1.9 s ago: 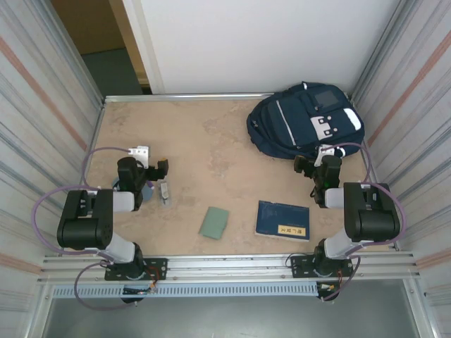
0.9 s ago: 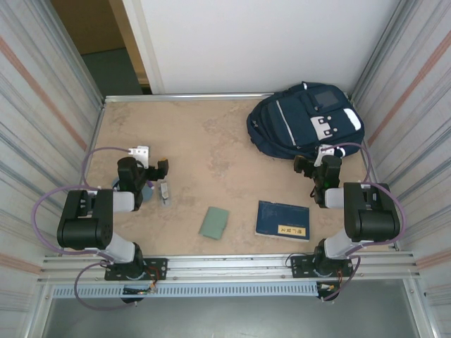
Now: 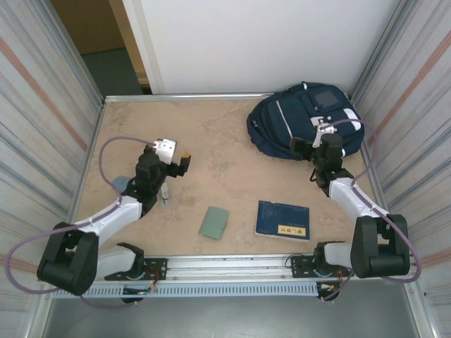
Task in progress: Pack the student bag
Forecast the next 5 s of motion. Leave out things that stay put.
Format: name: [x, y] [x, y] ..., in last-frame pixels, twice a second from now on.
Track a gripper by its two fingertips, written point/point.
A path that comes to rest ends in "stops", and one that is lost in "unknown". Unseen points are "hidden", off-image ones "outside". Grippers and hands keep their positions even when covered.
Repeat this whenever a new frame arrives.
navy blue backpack: [305, 121] [305, 121] [298, 125] [291, 128] [273, 130] [252, 132] [235, 134] stops
robot's left gripper: [159, 145]/[184, 152] [148, 159]/[173, 153] [176, 186]/[197, 184] [185, 197]/[206, 195] [185, 185]/[205, 178] [196, 183]/[211, 176] [211, 175]/[218, 171] [219, 177]/[220, 177] [220, 179]/[220, 179] [220, 179]/[220, 179] [216, 182]/[221, 181]
robot's right gripper: [298, 138]/[323, 140] [276, 131]/[295, 131] [271, 130]/[283, 128] [269, 133]/[270, 133] [240, 153]/[240, 152] [237, 152]/[239, 142] [251, 146]/[273, 148] [230, 175]/[241, 175] [229, 172]/[235, 171] [227, 173]/[233, 171] [231, 165]/[232, 165]

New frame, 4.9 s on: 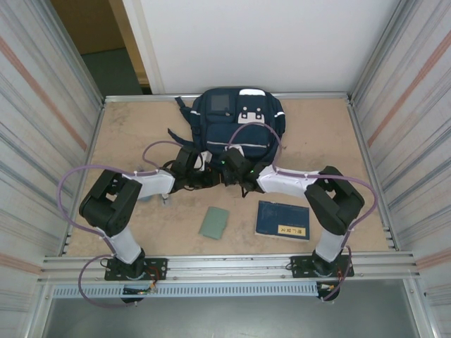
robot's left gripper: [218, 181]/[221, 180] [214, 180]/[221, 179] [215, 179]/[222, 177] [210, 175]/[216, 172] [216, 175]/[216, 175] [217, 174]/[218, 174] [218, 175]/[218, 175] [210, 163]/[220, 168] [219, 167]/[222, 179] [224, 161]/[225, 173] [228, 165]/[228, 170]
robot's right gripper: [231, 169]/[231, 169] [232, 166]/[234, 166] [229, 175]/[234, 174] [229, 171]/[234, 169] [232, 169]/[237, 168] [230, 171]/[236, 170] [234, 169]/[234, 169] [246, 160]/[246, 160] [249, 160]/[256, 160] [238, 174]/[246, 174] [236, 170]/[242, 169]

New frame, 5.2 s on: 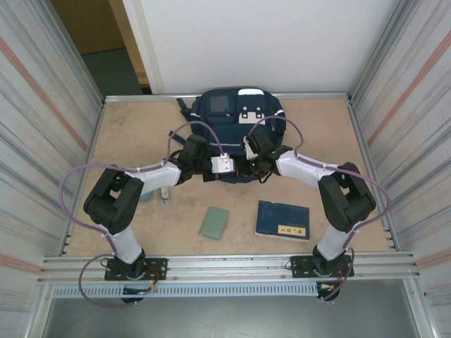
navy blue backpack: [237, 134] [236, 135] [235, 139] [234, 139] [232, 142] [231, 143] [231, 143] [234, 140] [233, 141] [237, 144] [238, 146]
robot's left gripper: [228, 167]/[228, 167] [220, 160]/[220, 160] [187, 146]/[195, 151] [184, 170]/[198, 165] [182, 174]/[192, 168] [183, 172]/[183, 172] [182, 165]/[182, 165] [181, 165]/[181, 165] [181, 168]/[181, 168] [196, 172]/[196, 172] [218, 180]/[226, 178]
robot's right gripper: [240, 169]/[241, 169] [255, 168]/[256, 168] [234, 175]/[235, 175] [220, 178]/[221, 178] [211, 183]/[211, 183] [220, 182]/[220, 182] [241, 183]/[242, 182] [262, 173]/[263, 173] [266, 169]/[270, 169] [275, 166]/[284, 168] [267, 168]/[277, 167]

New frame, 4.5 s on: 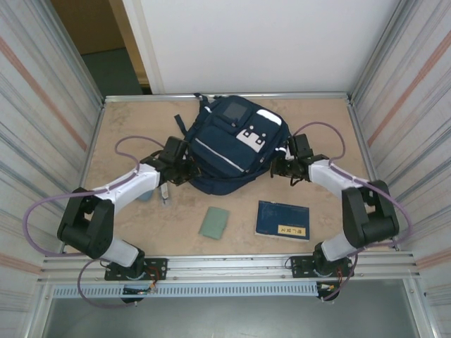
navy blue backpack: [237, 144] [238, 146] [240, 148] [241, 149] [242, 150] [242, 151] [243, 152] [244, 153] [245, 153] stops
robot's left gripper: [197, 172]/[197, 172] [217, 180]/[226, 177] [199, 178]/[209, 178] [207, 186]/[215, 188] [220, 181]/[224, 186] [225, 186]/[228, 191] [216, 179]/[217, 181] [199, 167]/[200, 168] [223, 180]/[223, 180] [220, 182]/[220, 183] [216, 179]/[216, 180]
robot's right gripper: [275, 166]/[284, 168] [266, 168]/[276, 168] [227, 194]/[232, 182] [229, 189]/[229, 189] [238, 186]/[238, 186] [243, 184]/[243, 184] [243, 180]/[243, 180] [247, 178]/[247, 173] [236, 188]/[238, 173] [236, 192]/[238, 184] [237, 191]/[237, 189]

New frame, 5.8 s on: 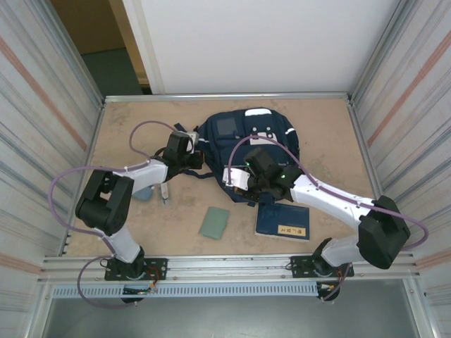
navy blue backpack: [250, 154] [242, 155] [240, 155] [240, 155] [239, 154] [238, 153] [237, 153] [236, 151] [237, 149] [238, 145] [239, 144]
robot's left gripper: [199, 156]/[200, 156] [182, 156]/[189, 155] [196, 159]/[203, 157] [210, 172]/[218, 170] [211, 171]/[221, 168] [208, 173]/[216, 169] [208, 154]/[214, 151] [207, 137]/[213, 134] [206, 136]/[213, 134] [206, 149]/[214, 147] [197, 149]/[207, 150]
robot's right gripper: [235, 185]/[235, 185] [234, 195]/[236, 184] [280, 147]/[305, 148] [271, 161]/[284, 164] [261, 163]/[274, 167] [262, 164]/[270, 167] [260, 150]/[265, 155] [260, 138]/[266, 143] [260, 138]/[266, 143] [260, 151]/[267, 155] [275, 151]/[288, 160]

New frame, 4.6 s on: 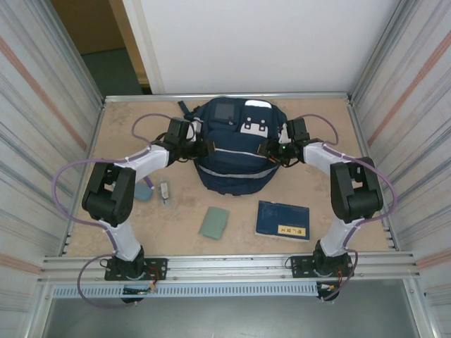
dark blue book with yellow label: [283, 221] [283, 221] [282, 218] [282, 213] [281, 207] [281, 202] stops
robot's left gripper: [205, 150]/[213, 148] [213, 153]/[223, 157] [265, 209]/[267, 219] [263, 220]/[263, 230] [264, 225]/[265, 235] [278, 223]/[279, 233] [277, 187]/[282, 195] [270, 197]/[277, 204] [257, 195]/[267, 200] [264, 187]/[275, 191] [269, 191]/[279, 193]
robot's right gripper: [261, 150]/[268, 154] [281, 161]/[294, 172] [299, 206]/[307, 214] [293, 200]/[300, 210] [284, 180]/[292, 188] [291, 174]/[301, 185] [299, 199]/[305, 206] [295, 208]/[298, 212] [296, 205]/[300, 208] [297, 204]/[300, 206] [298, 200]/[302, 202]

